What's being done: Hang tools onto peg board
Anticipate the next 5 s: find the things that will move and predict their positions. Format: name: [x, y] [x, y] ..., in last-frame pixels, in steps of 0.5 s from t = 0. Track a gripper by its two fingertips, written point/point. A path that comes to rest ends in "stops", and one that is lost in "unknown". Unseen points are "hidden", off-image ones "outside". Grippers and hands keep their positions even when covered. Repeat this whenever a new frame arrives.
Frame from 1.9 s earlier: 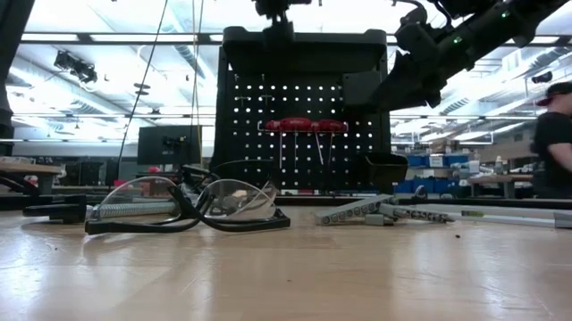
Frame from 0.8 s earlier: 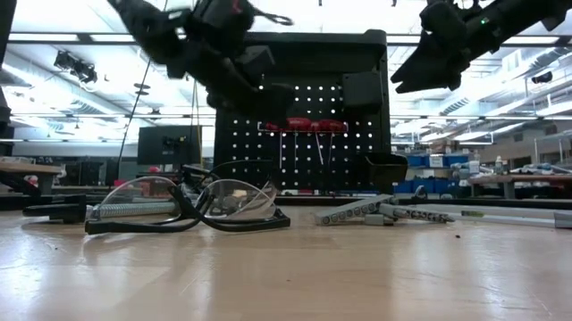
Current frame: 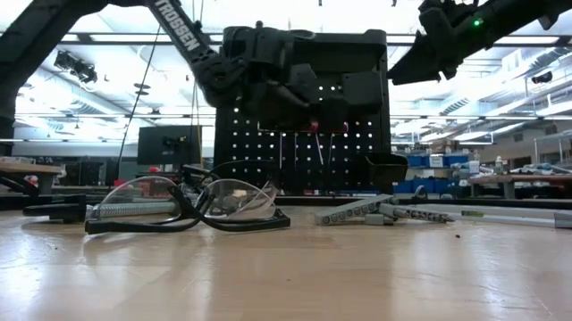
red T-handle hex key: [296, 135] [296, 135] [296, 135] [296, 135] [296, 135] [296, 133] [295, 129] [295, 128] [292, 127] [288, 120] [287, 114]
red T-handle hex key: [280, 136] [280, 136] [280, 136] [280, 136] [280, 136] [280, 134] [280, 130] [280, 129] [281, 129] [286, 128] [292, 128]
robot's left gripper: [311, 124]/[335, 125] [283, 132]/[306, 137] [269, 138]/[291, 143] [273, 145]/[294, 147] [277, 152]/[282, 152] [281, 153]/[281, 153] [281, 144]/[281, 144] [282, 142]/[282, 142] [280, 143]/[280, 143] [282, 136]/[282, 136] [278, 136]/[278, 136]
robot's right gripper: [387, 78]/[393, 84] [394, 92]/[400, 99] [393, 99]/[399, 105] [391, 96]/[398, 102] [391, 95]/[397, 102] stops

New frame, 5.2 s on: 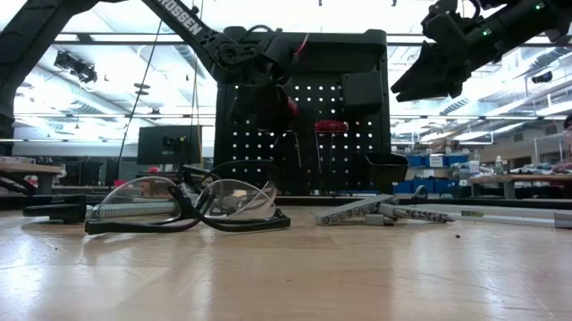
red T-handle hex key: [287, 114] [294, 116] [315, 151] [322, 189] [316, 202] stops
red T-handle hex key: [292, 129] [307, 165] [351, 190] hidden hidden hidden hidden hidden hidden hidden hidden
robot's left gripper: [281, 132]/[281, 132] [288, 132]/[288, 132] [298, 169]/[298, 169] [290, 194]/[296, 195] [327, 143]/[340, 142] [320, 123]/[334, 122] [324, 135]/[338, 134] [314, 141]/[329, 140] [311, 141]/[327, 137] [314, 145]/[328, 140] [322, 145]/[322, 145]

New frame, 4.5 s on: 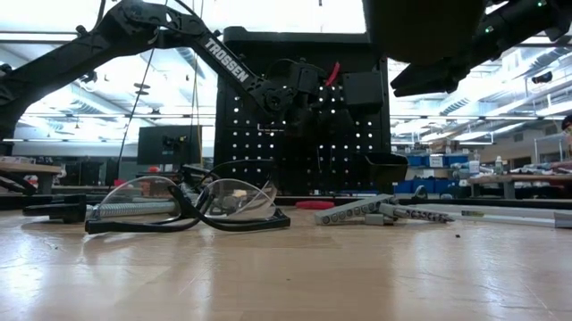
red T-handle hex key: [332, 135] [332, 134] [332, 132] [336, 129] [339, 125] [343, 129] [347, 166] [321, 196] [317, 204] stops
red T-handle hex key: [318, 136] [320, 135] [321, 135] [325, 134] [328, 133] stops
robot's left gripper: [314, 145]/[328, 140] [322, 145]/[322, 145] [323, 144]/[323, 144] [321, 135]/[321, 135] [319, 128]/[319, 128] [332, 141]/[332, 141] [331, 174]/[331, 174] [289, 196]/[290, 196] [307, 159]/[317, 171] [326, 102]/[340, 106] [323, 109]/[336, 113]
robot's right gripper: [391, 87]/[395, 95] [393, 87]/[396, 95] [393, 87]/[396, 95] [393, 85]/[396, 95] [393, 85]/[396, 95] [402, 95]/[405, 104] [416, 96]/[420, 107] stops

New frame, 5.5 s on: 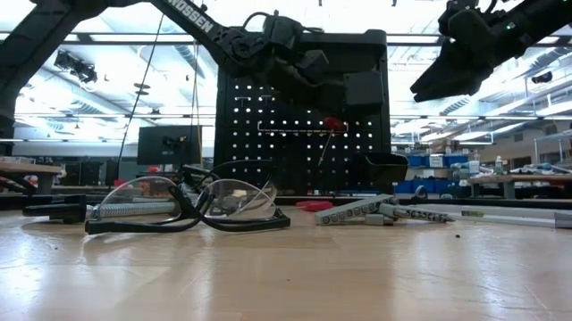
red T-handle hex key: [331, 133] [331, 133] [331, 133] [331, 133] [331, 133] [331, 133] [331, 133] [331, 133] [330, 131] [328, 126] [324, 120]
robot's left gripper: [327, 104]/[340, 107] [326, 106]/[339, 109] [325, 107]/[338, 113] [327, 104]/[340, 110] [329, 108]/[342, 117] [327, 112]/[341, 118] [327, 118]/[336, 122] [324, 120]/[330, 123] [328, 120]/[329, 120] [326, 115]/[327, 115] [323, 104]/[324, 105]

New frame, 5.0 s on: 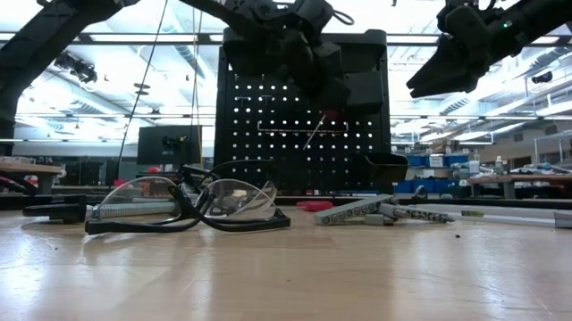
red T-handle hex key: [324, 120] [320, 150] [316, 179] [314, 203] stops
robot's left gripper: [323, 104]/[324, 105] [307, 122]/[308, 122] [306, 153]/[307, 153] [302, 151]/[307, 156] [346, 153]/[357, 159] [322, 134]/[333, 134] [312, 113]/[324, 108] [312, 132]/[324, 126] [311, 133]/[320, 132] [310, 136]/[318, 136] [312, 133]/[321, 132]
robot's right gripper: [407, 87]/[411, 96] [410, 91]/[414, 100] [410, 91]/[414, 100] [410, 93]/[415, 101] [402, 84]/[409, 91] [374, 82]/[384, 86] [371, 75]/[378, 79] [369, 140]/[379, 137] [366, 168]/[378, 167] [363, 170]/[377, 171] [365, 174]/[381, 176]

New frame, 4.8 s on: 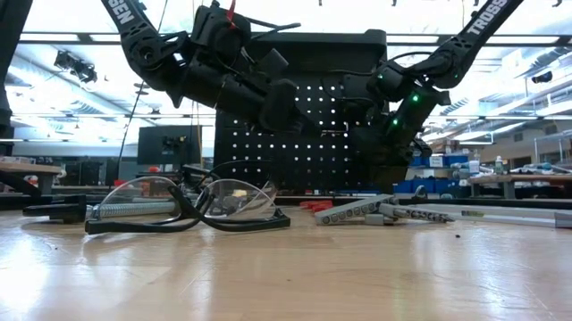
robot's left gripper: [311, 133]/[320, 133] [313, 132]/[321, 131] [313, 132]/[322, 131] [313, 135]/[321, 133] [327, 175]/[340, 169] [336, 169]/[351, 165] [344, 153]/[351, 160] [343, 146]/[345, 158] [351, 152]/[347, 168] [357, 159]/[354, 169] [361, 164]/[361, 164]
robot's right gripper: [367, 174]/[382, 176] [359, 171]/[377, 175] [363, 176]/[378, 179] [360, 177]/[374, 180] [360, 176]/[372, 179] [365, 166]/[376, 170] [368, 169]/[378, 172] [366, 169]/[376, 172] [367, 169]/[377, 173] [366, 169]/[377, 173] [368, 157]/[379, 161]

